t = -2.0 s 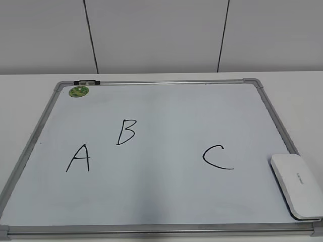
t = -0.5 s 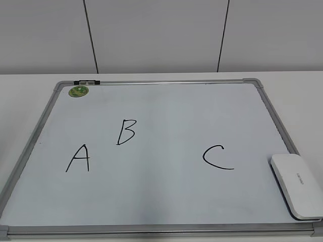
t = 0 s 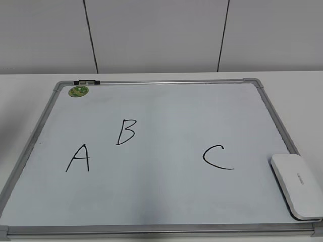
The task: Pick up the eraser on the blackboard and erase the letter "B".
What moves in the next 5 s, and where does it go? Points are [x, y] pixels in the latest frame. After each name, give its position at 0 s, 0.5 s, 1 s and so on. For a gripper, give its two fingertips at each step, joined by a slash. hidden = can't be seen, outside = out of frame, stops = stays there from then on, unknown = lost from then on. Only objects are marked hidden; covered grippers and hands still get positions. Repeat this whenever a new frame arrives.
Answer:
robot's left gripper: outside [5, 121]/[29, 120] [27, 123]/[45, 123] [32, 132]/[47, 131] [39, 139]/[49, 138] [45, 140]/[47, 139] stops

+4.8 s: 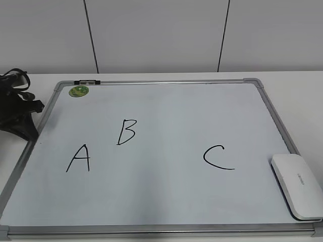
white board eraser: [298, 187] [298, 187] [298, 187] [298, 187] [298, 187] [298, 187] [299, 187] [287, 146] [244, 120] [192, 111] [162, 119]
robot's right gripper: outside outside [307, 178]/outside [294, 180]/outside [287, 188]/[317, 185] [284, 192]/[312, 190] [285, 193]/[311, 191] [285, 164]/[312, 161] [223, 113]/[246, 106] [175, 115]/[196, 106] [147, 121]/[167, 112]

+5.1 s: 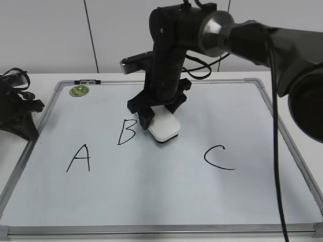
white board eraser: [157, 120] [152, 120] [148, 120] [144, 120] [137, 125] [116, 138] [124, 128] [128, 125] [115, 133] [120, 131] [126, 128]
robot's right gripper: [144, 126]/[164, 116] [139, 138]/[158, 127] [133, 130]/[151, 120] [131, 127]/[149, 117] [128, 130]/[144, 119] [103, 147]/[120, 132] [113, 137]/[129, 121] [120, 134]/[137, 120] [103, 145]/[121, 129] [102, 146]/[120, 130] [115, 139]/[132, 125]

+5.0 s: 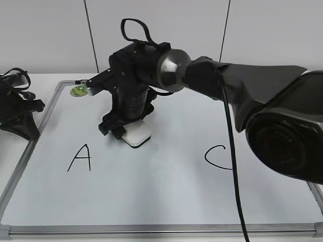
white board eraser: [127, 128] [125, 130] [123, 132] [126, 128] [146, 100] [204, 78] [271, 96] [286, 110] [278, 120] [273, 125] [272, 127]
robot's right gripper: [117, 137]/[134, 124] [135, 128]/[152, 116] [132, 130]/[149, 118] [109, 145]/[127, 130] [132, 115]/[150, 100] [184, 81]/[204, 68] [263, 106]/[288, 99] [273, 112]/[298, 110] [262, 122]/[285, 120] [258, 127]/[281, 125] [256, 128]/[281, 126]

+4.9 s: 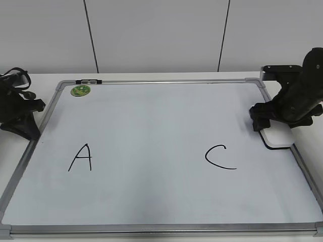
robot's left gripper: [47, 139]/[50, 139] [46, 138]/[51, 137] [32, 100]/[48, 97] outside/[7, 36] outside outside outside outside outside outside outside
robot's right gripper: [256, 129]/[281, 128] [266, 105]/[293, 102] [283, 93]/[312, 89] outside outside outside outside stops

